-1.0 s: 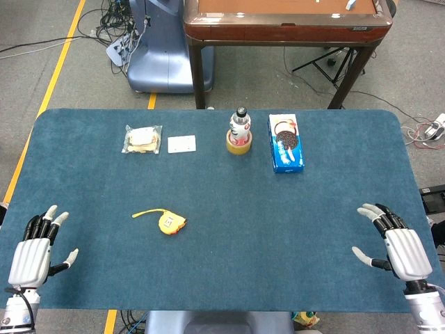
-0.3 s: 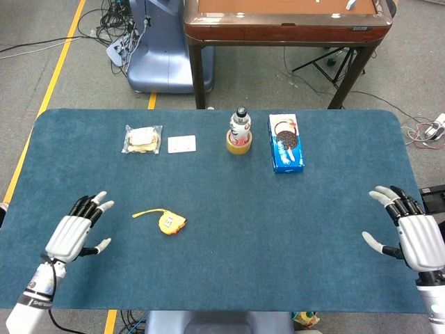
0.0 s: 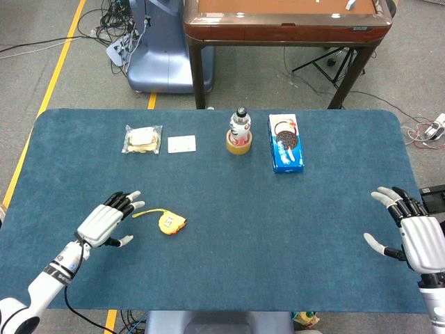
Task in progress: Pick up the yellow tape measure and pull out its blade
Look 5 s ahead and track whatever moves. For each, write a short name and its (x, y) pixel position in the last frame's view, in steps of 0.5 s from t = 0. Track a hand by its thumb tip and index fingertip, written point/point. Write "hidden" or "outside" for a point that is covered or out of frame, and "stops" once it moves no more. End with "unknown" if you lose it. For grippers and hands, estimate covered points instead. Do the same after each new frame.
yellow tape measure: (171, 223) (171, 223) (171, 223) (171, 223) (172, 222) (172, 213) (177, 211) (184, 213) (190, 215) stops
left robot hand: (132, 237)/(144, 203) (153, 233)/(168, 202) (161, 235)/(177, 205) (163, 235)/(178, 209) (165, 232)/(178, 210) (166, 225)/(177, 201) (172, 225)/(182, 198) (179, 228)/(189, 198) (185, 230)/(195, 200) (188, 232)/(198, 201) (188, 231)/(198, 201)
right robot hand: (364, 235)/(372, 193) (366, 237)/(373, 197) (369, 239)/(378, 200) (373, 240)/(381, 200) (374, 240)/(383, 200) (340, 235)/(342, 199) (293, 231)/(289, 202) (244, 230)/(236, 202) (225, 229)/(216, 202) (217, 228)/(209, 202) (213, 231)/(205, 204)

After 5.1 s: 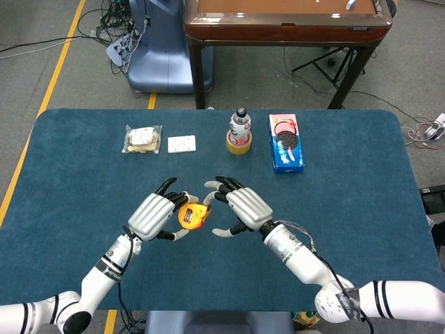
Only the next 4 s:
yellow tape measure: (193, 216) (189, 216) (188, 216) (188, 215) (188, 215) (182, 213) (165, 211) (149, 211) (143, 212)
left robot hand: (188, 231)/(198, 200) (184, 230)/(194, 200) (183, 230)/(193, 200) (183, 230)/(193, 200) (183, 229)/(193, 200) (178, 228)/(187, 198) (161, 225)/(170, 197) (145, 224)/(153, 197) (138, 225)/(147, 198)
right robot hand: (213, 231)/(204, 204) (215, 230)/(211, 213) (215, 229)/(214, 214) (216, 226)/(219, 216) (217, 217)/(220, 214) (223, 213)/(225, 211) (241, 211)/(243, 209) (266, 210)/(269, 207) (285, 210)/(288, 207)

